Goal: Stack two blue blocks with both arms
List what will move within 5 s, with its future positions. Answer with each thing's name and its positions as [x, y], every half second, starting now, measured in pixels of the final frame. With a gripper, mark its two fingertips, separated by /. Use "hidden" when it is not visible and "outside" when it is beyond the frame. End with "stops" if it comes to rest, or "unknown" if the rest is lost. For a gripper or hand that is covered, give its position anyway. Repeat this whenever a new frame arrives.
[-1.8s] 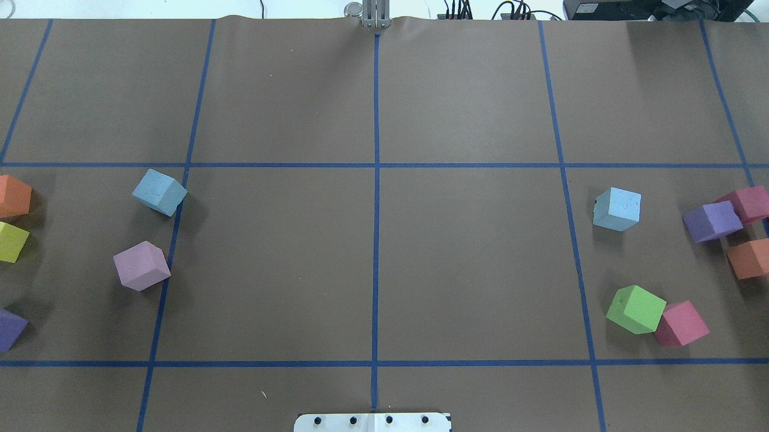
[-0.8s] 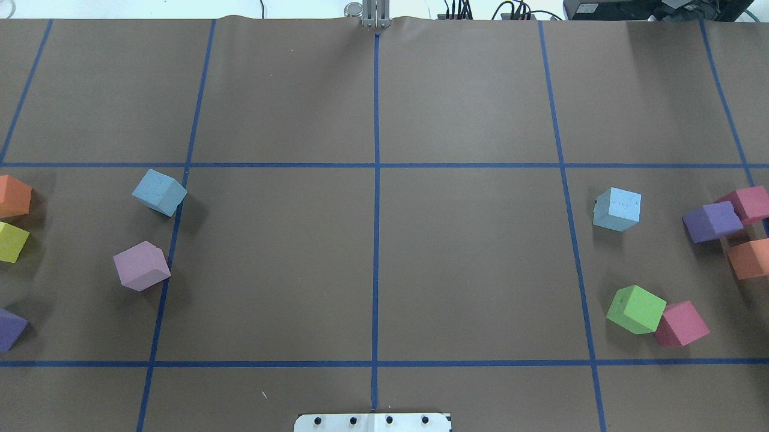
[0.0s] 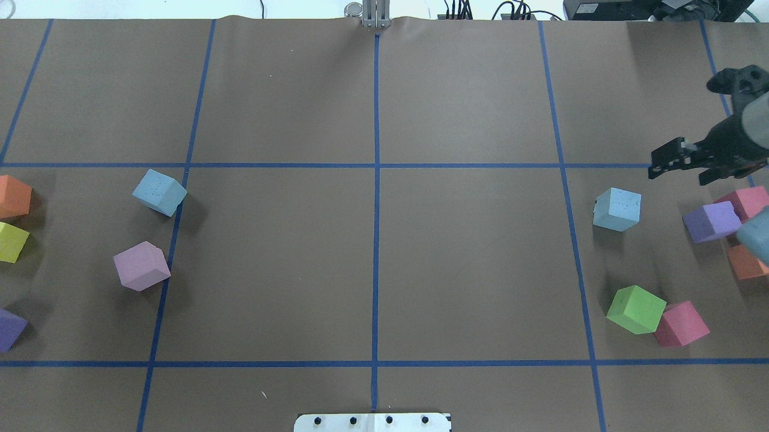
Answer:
light blue block: [618, 209] [618, 209] [615, 207] [610, 205] [529, 184] [445, 198] [364, 214] [366, 224] [373, 226] stops
robot's right gripper: [627, 183]/[674, 189] [601, 204]/[646, 207] [594, 211]/[638, 213] [591, 211]/[618, 212] [514, 190]/[540, 189] [396, 197]/[424, 198] [350, 220]/[377, 220] [350, 232]/[377, 232] [358, 234]/[385, 233] [348, 228]/[390, 228] [354, 182]/[402, 185]

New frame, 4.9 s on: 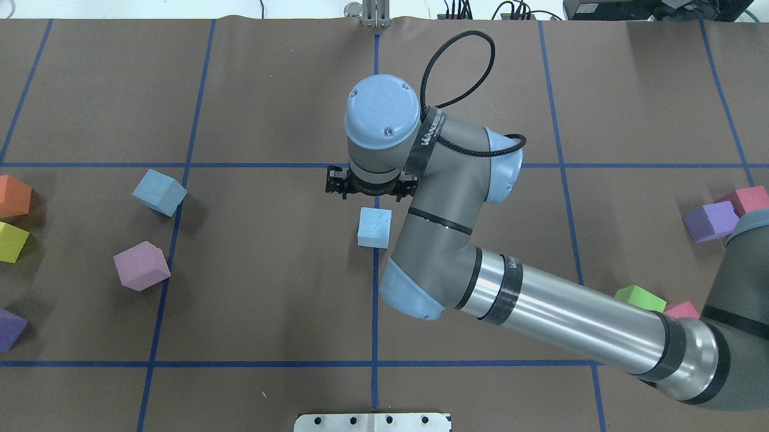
light blue block: [160, 192] [160, 192] [160, 192] [160, 192] [160, 192] [160, 192] [160, 192] [156, 190] [171, 185] [210, 184] [278, 196]
robot's left gripper: outside outside [5, 92]/[44, 111] [86, 123]/[125, 140] [125, 150]/[164, 169] [127, 165]/[165, 182] [128, 176]/[166, 191] [131, 179]/[167, 193] [148, 185]/[170, 193] [210, 170]/[235, 172] [302, 181]/[331, 180]
robot's right gripper: [346, 197]/[394, 199] [435, 138]/[484, 138] [621, 124]/[670, 114] outside outside outside stops

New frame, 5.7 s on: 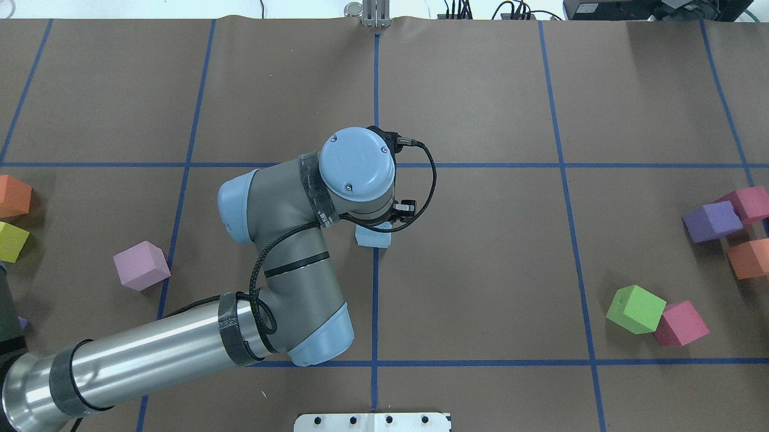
robot's left gripper: [358, 217]/[387, 220] [367, 217]/[395, 220] [358, 213]/[387, 217] [355, 204]/[384, 207] [353, 205]/[382, 208] [356, 207]/[384, 210] [356, 209]/[384, 212] [355, 210]/[384, 213] [354, 207]/[395, 211] [338, 180]/[388, 182] [222, 140]/[272, 150]

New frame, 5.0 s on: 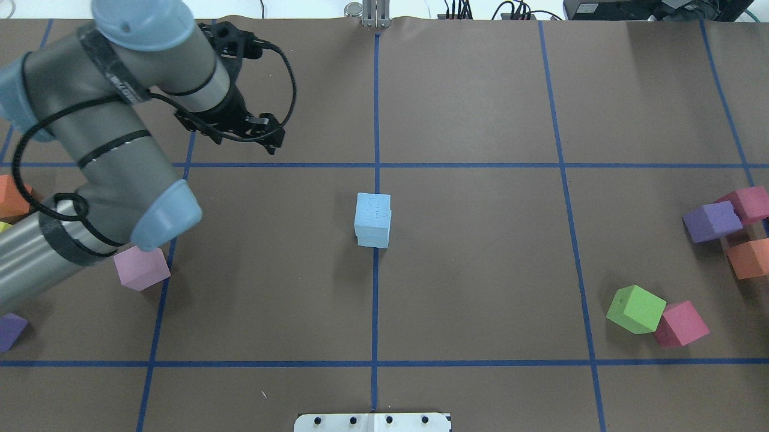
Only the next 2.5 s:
robot's left gripper: [215, 138]/[266, 148] [32, 106]/[80, 124] outside outside outside outside

